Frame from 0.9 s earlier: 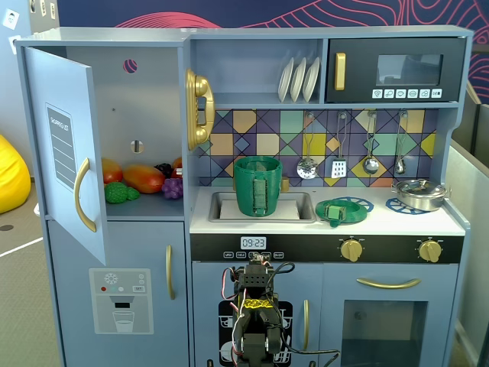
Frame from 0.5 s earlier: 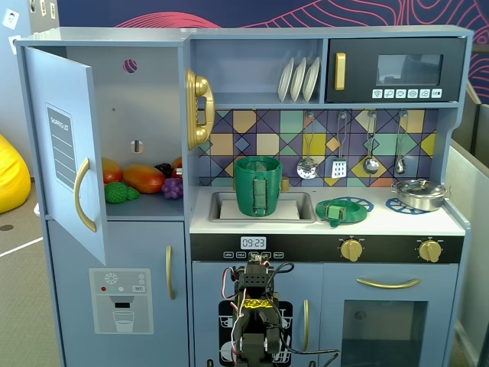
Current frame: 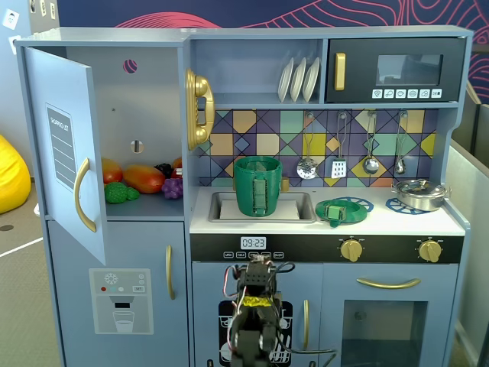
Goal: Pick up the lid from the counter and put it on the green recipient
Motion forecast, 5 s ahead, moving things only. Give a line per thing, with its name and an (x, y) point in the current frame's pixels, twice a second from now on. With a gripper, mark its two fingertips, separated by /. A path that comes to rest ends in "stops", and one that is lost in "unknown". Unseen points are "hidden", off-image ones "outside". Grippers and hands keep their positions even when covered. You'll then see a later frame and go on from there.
green lid: (341, 212) (341, 212) (341, 212) (341, 212) (341, 212) (343, 212) (341, 209) (336, 158) (291, 140) (263, 145) (259, 149)
black robot gripper: (258, 258)/(263, 258) (306, 216)/(321, 227) (316, 211)/(334, 218) (326, 206)/(348, 209) (331, 207)/(352, 213) (338, 210)/(352, 214) (336, 206)/(348, 208) (329, 159)/(341, 161) (286, 142)/(300, 144) (259, 146)/(272, 147) (255, 150)/(269, 151)

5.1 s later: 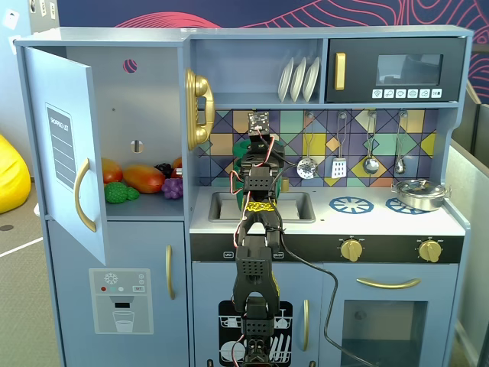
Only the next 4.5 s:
green lid: (259, 150) (259, 156) (259, 162) stops
black robot gripper: (255, 151)/(269, 151) (256, 157)/(269, 157) (254, 161)/(270, 162) (244, 156)/(270, 160) (237, 151)/(267, 155) (245, 191)/(266, 193) (254, 231)/(266, 232) (259, 256)/(265, 256) stops

